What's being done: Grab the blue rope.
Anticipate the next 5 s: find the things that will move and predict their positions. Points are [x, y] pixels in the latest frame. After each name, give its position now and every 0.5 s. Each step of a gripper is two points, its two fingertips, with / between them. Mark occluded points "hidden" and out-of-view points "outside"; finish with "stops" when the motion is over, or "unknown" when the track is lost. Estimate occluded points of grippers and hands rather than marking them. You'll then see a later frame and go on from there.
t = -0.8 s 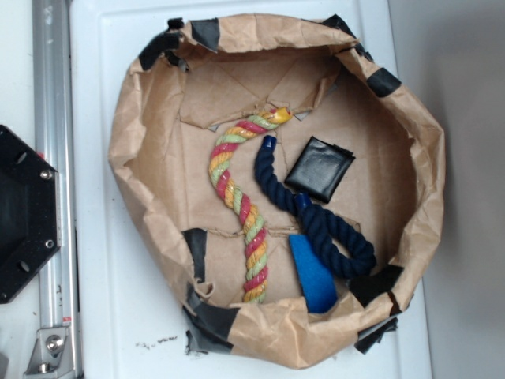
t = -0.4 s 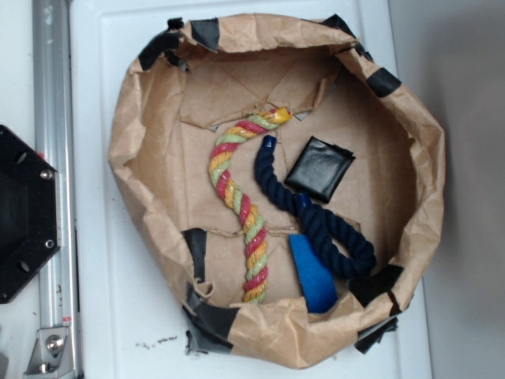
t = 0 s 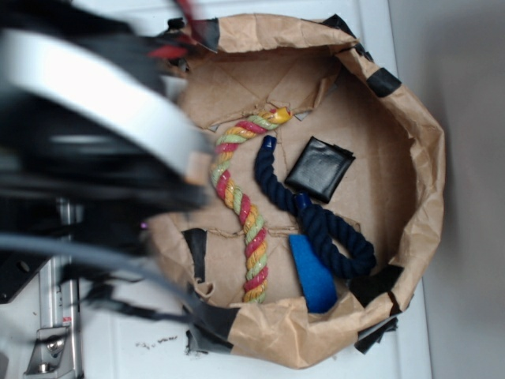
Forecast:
black square box: [320, 169] hidden [320, 169] [320, 170] [320, 169] [322, 166] [323, 164] [335, 155] [342, 150] [342, 151] [342, 166]
black robot gripper: [103, 118]/[91, 221] [300, 118]/[288, 218] [340, 187]/[322, 270] [354, 214]/[333, 291] [349, 204]/[325, 284] [336, 194]/[311, 277] [324, 184]/[296, 269] [346, 172]/[321, 260] [360, 174]/[333, 263] [345, 168]/[323, 258] [321, 186]/[300, 270]

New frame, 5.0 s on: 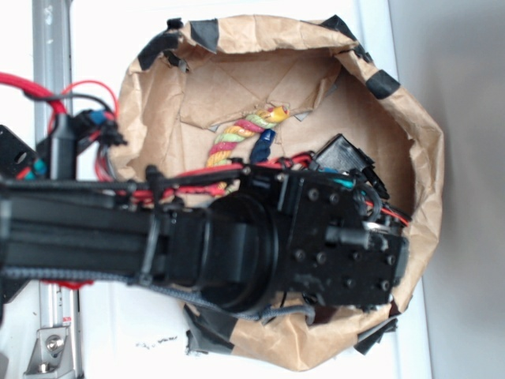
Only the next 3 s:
dark blue rope: [305, 213] [306, 214] [302, 211] [292, 206] [292, 202] [301, 196] [309, 193]
multicolored rope: [238, 197] [236, 197] [229, 197] [218, 195] stops
black square box: [342, 166] [346, 170] [341, 159] [325, 144] [320, 130] hidden hidden
black robot gripper: [321, 186]/[300, 270] [341, 197]/[316, 279] [327, 190]/[310, 261] [301, 193]/[295, 227] [299, 191]/[295, 215] [306, 174]/[303, 198] [310, 159]/[308, 184]

